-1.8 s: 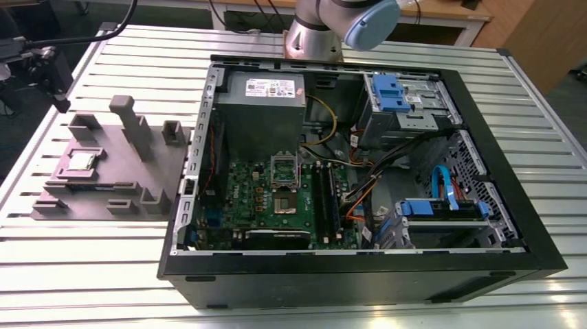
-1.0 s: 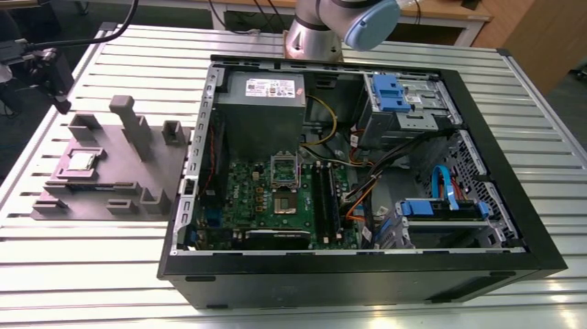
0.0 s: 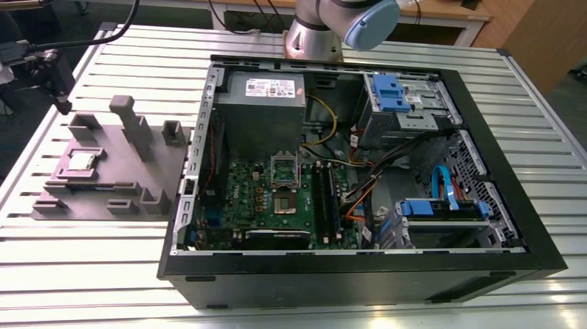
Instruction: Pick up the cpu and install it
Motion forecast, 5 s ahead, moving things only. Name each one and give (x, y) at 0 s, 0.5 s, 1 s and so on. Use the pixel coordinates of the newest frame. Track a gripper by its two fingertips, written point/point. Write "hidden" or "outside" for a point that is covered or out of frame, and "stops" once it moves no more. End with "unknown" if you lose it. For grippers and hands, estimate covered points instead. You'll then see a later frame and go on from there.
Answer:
gripper: (68, 116)/(25, 114) (70, 116)/(28, 114) (71, 116)/(29, 115) (72, 117)/(30, 116) (73, 120)/(31, 119) (75, 125)/(34, 124) (79, 129)/(38, 128) (81, 132)/(42, 131) stops

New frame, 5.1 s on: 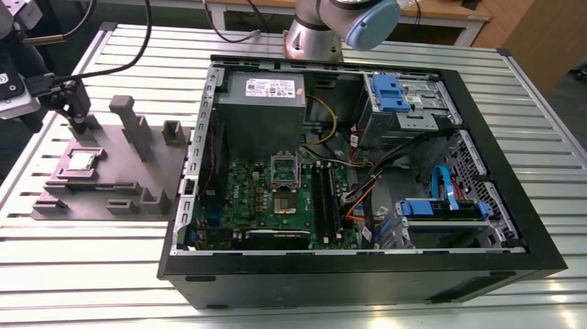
gripper: (84, 135)/(44, 134) (86, 138)/(47, 137) (87, 143)/(48, 143) (88, 150)/(50, 149) (91, 154)/(54, 154) stops

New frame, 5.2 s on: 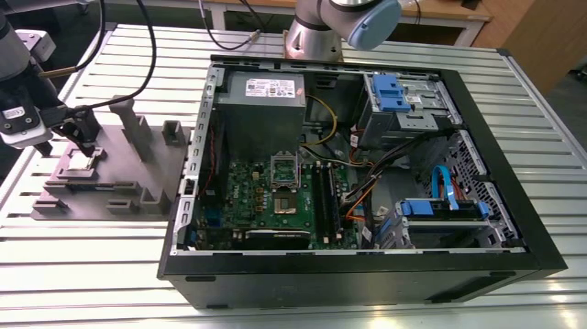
gripper: (91, 158)/(54, 157) (91, 159)/(53, 158) (91, 159)/(53, 159) (90, 160)/(52, 159) (90, 160)/(52, 160) (90, 161)/(53, 160) (95, 164)/(58, 163) (98, 164)/(61, 163) stops

